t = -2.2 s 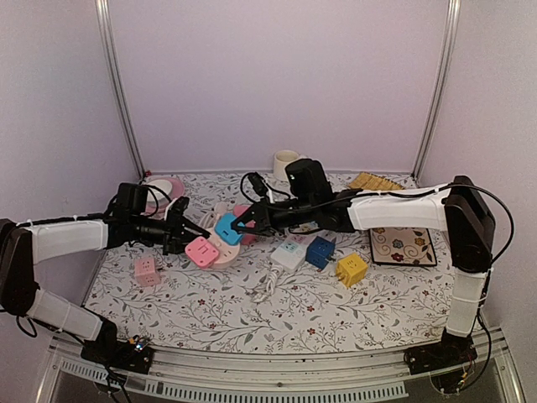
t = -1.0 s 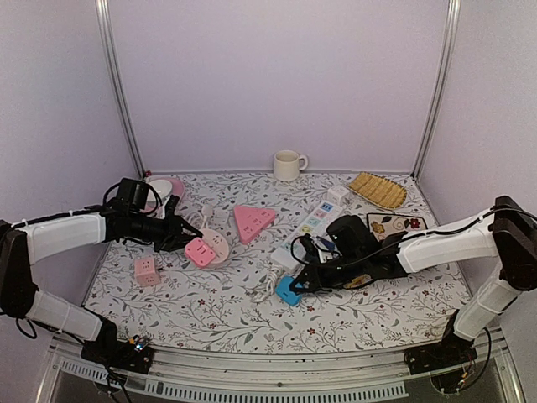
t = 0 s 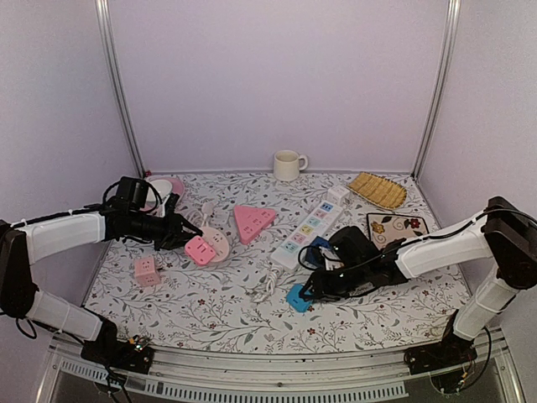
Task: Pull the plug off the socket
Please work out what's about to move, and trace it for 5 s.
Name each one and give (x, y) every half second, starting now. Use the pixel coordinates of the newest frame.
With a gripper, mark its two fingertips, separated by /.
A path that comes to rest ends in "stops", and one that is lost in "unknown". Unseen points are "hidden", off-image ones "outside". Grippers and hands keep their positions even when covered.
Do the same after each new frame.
pink square plug: (200, 250) (199, 252) (200, 252) (203, 248) (206, 244) (207, 243) (212, 240) (213, 239) hidden (227, 235) (238, 228)
round pale pink socket: (212, 245) (211, 248) (210, 249) hidden hidden hidden (211, 249) (211, 250) (210, 256) (211, 264) (209, 269)
robot's left gripper: (197, 239)/(201, 234) (196, 239)/(200, 235) (197, 241)/(202, 236) (201, 239)/(206, 235) (204, 238)/(209, 234) (204, 238)/(209, 233) (203, 239)/(208, 235) (203, 240)/(209, 236) (201, 244)/(206, 240) (206, 246)/(211, 242) (199, 258)/(205, 256)
robot's right gripper: (300, 295)/(307, 296) (288, 277)/(311, 279) (230, 249)/(261, 242) (201, 253)/(232, 239) (199, 259)/(232, 242) (207, 257)/(239, 239) (213, 250)/(237, 238) (211, 247)/(223, 241) (213, 247)/(218, 244) (220, 249)/(225, 246) (232, 222)/(238, 220)

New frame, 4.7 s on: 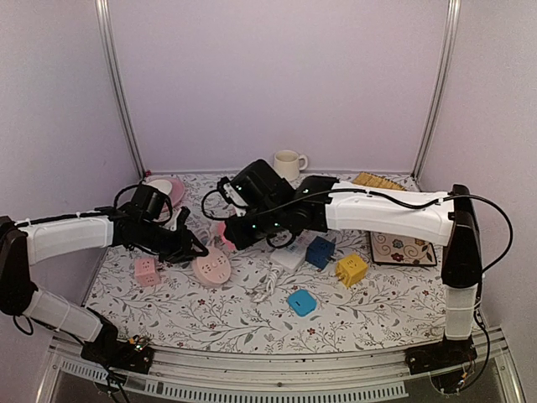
pink square plug: (227, 235) (241, 234) (242, 257) (236, 280) (236, 289) (236, 293) stops
round pale pink socket: (211, 267) (207, 269) (206, 262) stops
robot's left gripper: (201, 256)/(207, 253) (195, 261)/(201, 259) (195, 252)/(201, 250) (192, 243)/(201, 239) (183, 242)/(203, 234) (178, 234)/(200, 225) (174, 232)/(198, 223) (169, 223)/(193, 214) (162, 208)/(186, 200) (157, 201)/(182, 194) (148, 207)/(174, 199)
robot's right gripper: (227, 235)/(233, 232) (241, 232)/(246, 230) (238, 257)/(243, 255) (234, 280)/(239, 279) (234, 290)/(238, 289) (230, 291)/(243, 289) (233, 281)/(259, 275) (250, 244)/(280, 240) (327, 204)/(359, 206) (411, 190)/(439, 199) (414, 211)/(442, 216)

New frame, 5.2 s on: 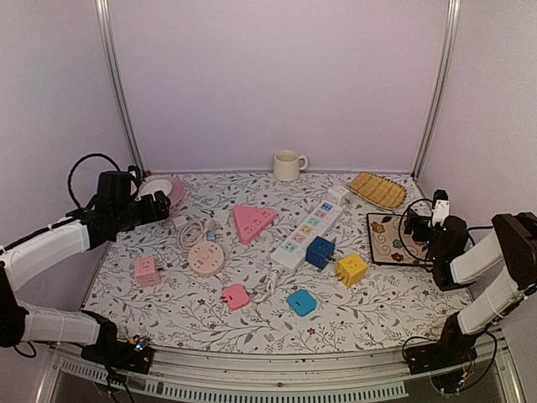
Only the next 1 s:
robot's left gripper: (141, 209)/(169, 202) (118, 211)/(147, 205) (106, 218)/(133, 211)

